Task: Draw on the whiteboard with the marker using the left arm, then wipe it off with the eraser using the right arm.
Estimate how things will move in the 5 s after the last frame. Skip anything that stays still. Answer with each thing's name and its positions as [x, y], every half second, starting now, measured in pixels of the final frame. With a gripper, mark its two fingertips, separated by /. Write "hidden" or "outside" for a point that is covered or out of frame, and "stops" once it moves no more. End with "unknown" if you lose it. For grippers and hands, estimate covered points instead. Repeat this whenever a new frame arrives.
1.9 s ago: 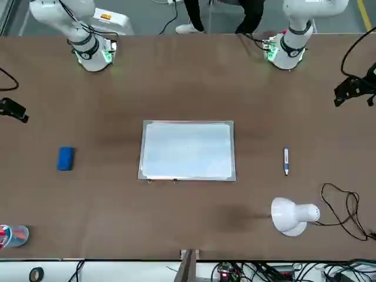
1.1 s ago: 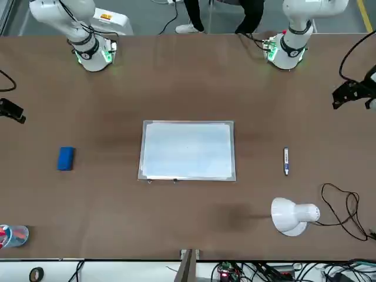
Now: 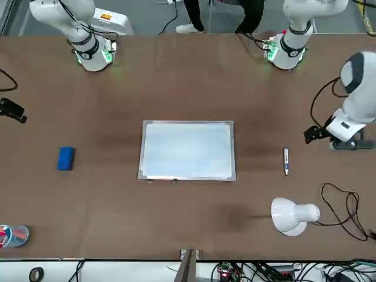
blue and white marker: [286, 161] [286, 161] [286, 161] [286, 161] [287, 161] [284, 160] [275, 157] [266, 155] [240, 148] [209, 141] [189, 138]
right gripper: [305, 138]/[307, 144] [291, 149]/[293, 155] [282, 155]/[286, 159] [281, 156]/[288, 159] [283, 157]/[289, 158] [280, 156]/[285, 157] [271, 154]/[276, 155] [263, 151]/[267, 153] [236, 145]/[241, 147] [205, 138]/[210, 139] [186, 137]/[190, 137]

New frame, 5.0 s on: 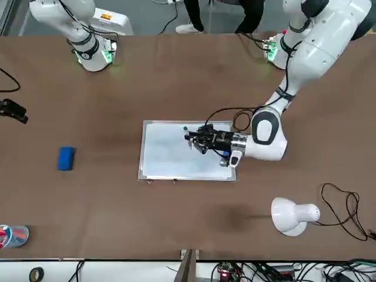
blue and white marker: [189, 138] [180, 137] [176, 136] [173, 137] [172, 137] [172, 137] [173, 139] [174, 141] [176, 142] [177, 143] [179, 141]
left gripper: [28, 118]/[26, 123] [28, 118]/[25, 123] [27, 119]/[25, 124] [27, 119]/[25, 124] [27, 119]/[25, 124] [27, 119]/[25, 124] [27, 119]/[25, 124] [27, 119]/[25, 124] [27, 119]/[25, 124] [30, 121]/[28, 126] [35, 121]/[33, 126]
right gripper: [186, 137]/[190, 137] [177, 137]/[182, 137] [173, 135]/[177, 136] [170, 136]/[174, 137] [169, 137]/[174, 137] [170, 137]/[174, 137] [171, 139]/[175, 139] [172, 141]/[176, 141] [173, 142]/[178, 142] [174, 143]/[179, 143] [176, 141]/[181, 141]

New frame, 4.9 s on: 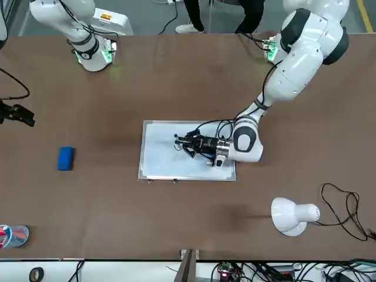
blue and white marker: [179, 142] [182, 141] [185, 141] [186, 145] [191, 149] [203, 150] [236, 152] [269, 156] [285, 159] stops
left gripper: [35, 121]/[32, 126] [38, 120]/[36, 126] [40, 120]/[38, 125] [41, 118]/[39, 123] [38, 120]/[37, 126] [32, 128]/[31, 133] [36, 140]/[34, 146] [45, 148]/[43, 157] [48, 152]/[47, 161] [57, 154]/[56, 163] [62, 155]/[61, 164]
right gripper: [176, 142]/[180, 142] [179, 141]/[184, 141] [182, 141]/[186, 140] [183, 144]/[188, 144] [188, 149]/[192, 148] [201, 151]/[205, 149] [232, 152]/[238, 151] [262, 153]/[269, 154] [278, 154]/[286, 155] [281, 152]/[288, 154] [279, 150]/[287, 153]

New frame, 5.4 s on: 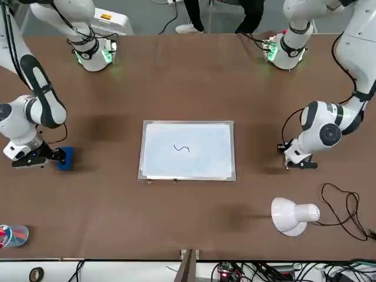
blue eraser: [65, 159] [65, 159] [65, 159] [65, 159] [65, 159] [65, 159] [65, 159] [65, 159] [65, 159] [69, 158] [85, 157]
left gripper: [65, 155]/[64, 164] [68, 155]/[66, 164] [71, 154]/[69, 163] [73, 153]/[70, 161] [72, 152]/[71, 160] [72, 151]/[71, 160] [73, 151]/[71, 159] [73, 152]/[72, 160] [73, 153]/[72, 162] [77, 153]/[76, 162] [93, 152]/[91, 161]
right gripper: [278, 149]/[287, 152] [276, 150]/[285, 152] [273, 151]/[282, 152] [273, 151]/[281, 153] [273, 152]/[281, 154] [279, 155]/[285, 158] [289, 159]/[291, 165] [316, 156]/[318, 162] [332, 131]/[335, 137] [343, 108]/[345, 114] [343, 99]/[346, 105]

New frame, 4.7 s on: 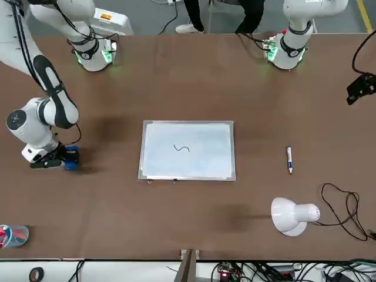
blue eraser: [71, 158] [95, 156] [119, 154] [135, 152] [149, 150] [163, 147] [166, 148] [169, 149] [179, 146] [192, 142] [194, 141]
left gripper: [79, 153]/[78, 162] [102, 151]/[101, 161] [125, 150]/[124, 159] [142, 147]/[140, 157] [156, 144]/[155, 153] [171, 141]/[169, 150] [174, 142]/[172, 151] [177, 143]/[175, 152] [187, 140]/[186, 149] [200, 135]/[198, 144] [202, 134]/[200, 143]
right gripper: [347, 99]/[350, 105] [341, 98]/[343, 104] [334, 97]/[337, 103] [332, 98]/[334, 104] [331, 99]/[333, 105] stops

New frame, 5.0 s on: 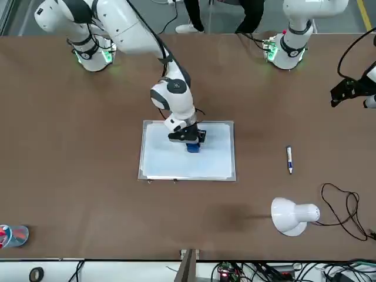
blue eraser: [194, 141] [183, 145] [172, 149] [161, 153] [164, 151] [168, 148] [176, 147] [184, 145] [192, 143] [195, 142] [184, 149]
left gripper: [202, 134]/[200, 143] [192, 140]/[189, 149] [180, 144]/[178, 153] [169, 148]/[166, 157] [172, 146]/[170, 154] [176, 144]/[174, 152] [184, 142]/[182, 150] [192, 139]/[190, 148] [200, 137]/[198, 146] [203, 136]/[200, 145] [193, 143]/[190, 152]

